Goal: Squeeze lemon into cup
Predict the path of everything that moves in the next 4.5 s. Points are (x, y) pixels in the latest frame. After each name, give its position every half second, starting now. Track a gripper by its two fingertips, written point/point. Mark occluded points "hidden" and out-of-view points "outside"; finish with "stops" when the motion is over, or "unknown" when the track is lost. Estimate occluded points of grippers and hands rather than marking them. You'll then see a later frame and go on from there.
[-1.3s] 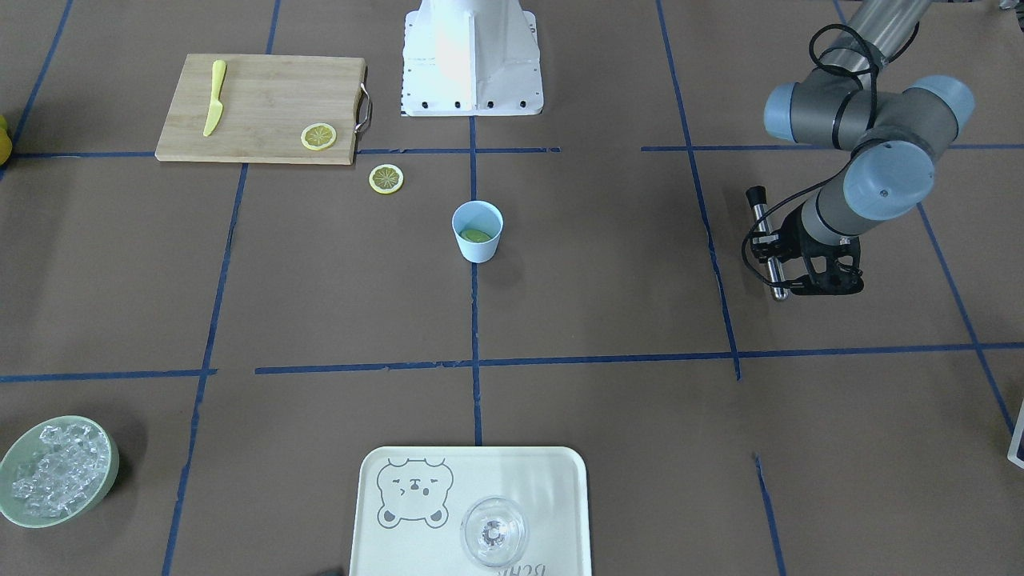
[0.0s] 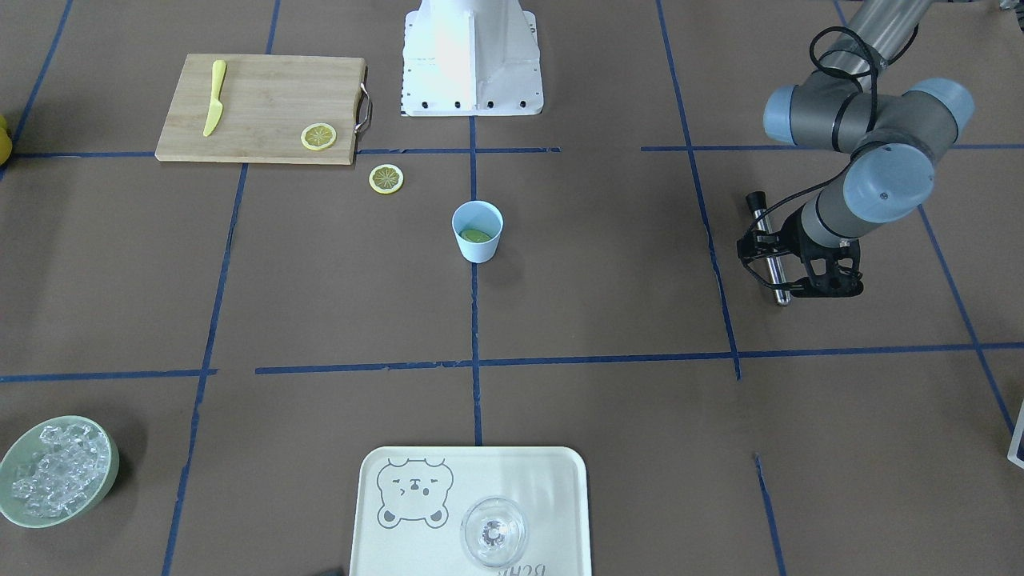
robot's left gripper: (799, 258)/(747, 258) (801, 261)/(745, 259) (890, 282)/(826, 271) outside/(986, 262) outside outside outside stops

